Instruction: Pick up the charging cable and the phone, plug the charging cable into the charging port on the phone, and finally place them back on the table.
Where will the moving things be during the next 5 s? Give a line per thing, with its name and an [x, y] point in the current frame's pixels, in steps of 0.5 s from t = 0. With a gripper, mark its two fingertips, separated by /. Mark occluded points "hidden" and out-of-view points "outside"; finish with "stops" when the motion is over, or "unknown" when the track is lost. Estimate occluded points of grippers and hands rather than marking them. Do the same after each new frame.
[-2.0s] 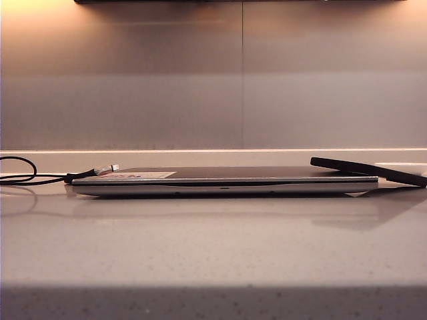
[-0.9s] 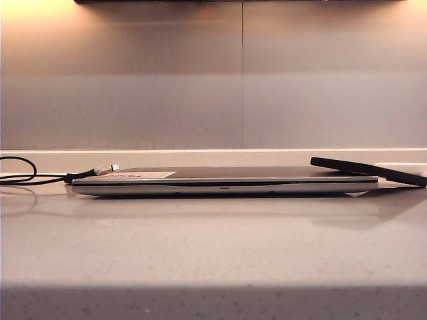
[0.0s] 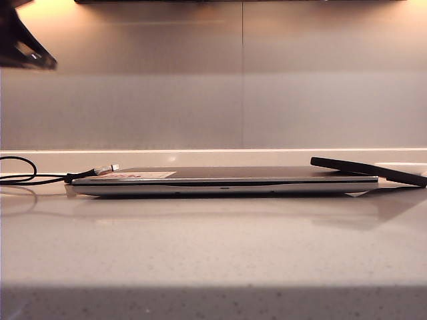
robot's left gripper: [51, 66]/[52, 65] [80, 106]/[82, 106] [71, 139]/[72, 139] [62, 150]/[71, 157] [67, 148]/[75, 157] [74, 166]/[83, 175] [63, 168]/[72, 177] [65, 167]/[73, 176] [67, 163]/[76, 171] [83, 163]/[91, 172] [72, 160]/[80, 170]

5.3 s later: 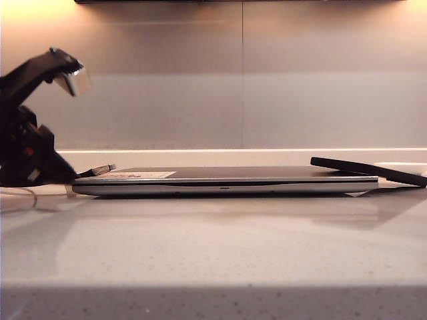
black charging cable: [49, 179] [49, 179] [49, 179] [48, 179] [48, 180] [48, 160] [48, 139] [50, 140] [53, 143] stops
robot's left gripper: [72, 171]/[80, 181] [76, 171]/[84, 181] [80, 174]/[88, 184] [82, 180]/[90, 189] [94, 181]/[95, 182] [99, 110]/[100, 111] [120, 89]/[122, 89] [132, 116]/[134, 115] [137, 115]/[138, 114] stops
robot's right gripper: outside outside outside outside outside outside outside [425, 32]/[426, 33] [423, 81]/outside [393, 125]/outside [374, 154]/[416, 195]

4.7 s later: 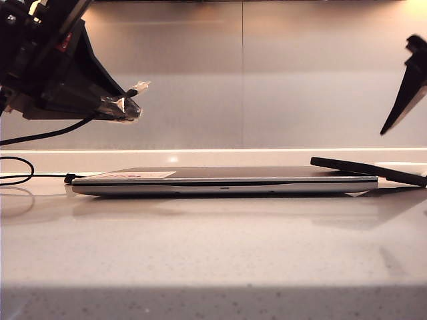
black charging cable: [53, 143] [53, 143] [53, 143] [53, 143] [53, 143] [54, 143] [56, 143] [57, 143] [57, 142] [60, 138] [63, 134]
black phone: [370, 171] [370, 171] [362, 166] [350, 157] [372, 144] [396, 139] [413, 146] [423, 154] [410, 151] [340, 102] [278, 73]
robot's left gripper: [137, 115]/[139, 113] [137, 115]/[139, 113] [137, 115]/[139, 113] [137, 115]/[139, 113] [137, 115]/[139, 113] [138, 115]/[140, 114] [145, 116]/[147, 114] [146, 116]/[147, 114] [145, 116]/[147, 114] [162, 112]/[164, 110] [169, 115]/[171, 112]
robot's right gripper: [385, 137]/outside [369, 155]/[408, 196] [361, 156]/[395, 196] [372, 162]/[377, 169] [378, 144]/[382, 148] outside outside outside outside [342, 96]/[345, 98] [276, 81]/[277, 85]

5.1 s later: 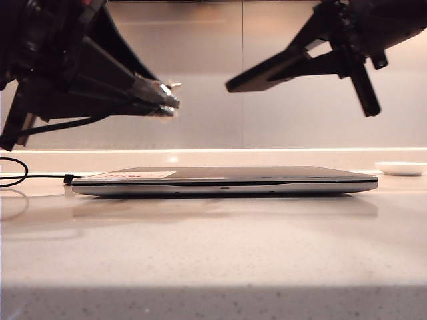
black charging cable: [63, 133] [64, 131] [64, 131] [64, 131] [64, 131] [64, 131] [64, 131] [65, 132] [79, 141] [122, 165] [173, 188]
black phone: [266, 72] [219, 76] [207, 78] [207, 79] [208, 79] [209, 80] [207, 80] [202, 80] [211, 86] [269, 97] [368, 104]
robot's left gripper: [175, 111]/[177, 107] [179, 107]/[181, 103] [180, 105]/[182, 102] [180, 105]/[182, 102] [180, 107]/[182, 104] [180, 107]/[182, 104] [180, 107]/[182, 104] [179, 109]/[181, 105] [176, 104]/[193, 76] [172, 40]/[174, 36] [151, 24]/[153, 21]
robot's right gripper: [266, 77]/[267, 80] [213, 85]/[214, 89] [192, 84]/[194, 88] [192, 84]/[194, 88] [191, 82]/[192, 86] [196, 87]/[197, 92] [192, 87]/[194, 91] [186, 85]/[188, 89] [184, 85]/[186, 89] [256, 104]/[258, 108] [377, 110]/[380, 112]

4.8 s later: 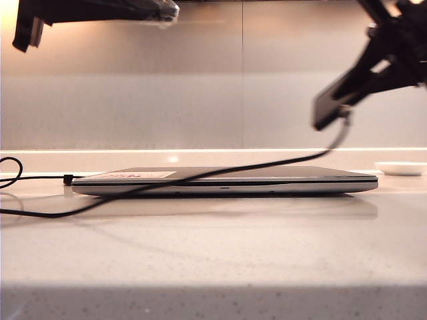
black charging cable: [165, 184] [186, 197] [183, 203] [188, 203] stops
black phone: [344, 97] [404, 122] [400, 159] [408, 166] [411, 176] [410, 183] stops
robot's left gripper: [171, 15]/[173, 12] [121, 35]/[122, 33] [120, 40]/[121, 38] [120, 40]/[121, 39] [120, 40]/[121, 39] [114, 29]/[116, 27] [92, 6]/[93, 5] [81, 45]/[83, 43] [53, 76]/[54, 75] [45, 31]/[46, 29] outside
robot's right gripper: [334, 100]/[336, 103] [400, 131]/[403, 134] [390, 165]/[393, 167] [401, 168]/[420, 178] [424, 153]/outside outside [419, 55]/[420, 55] outside outside stops

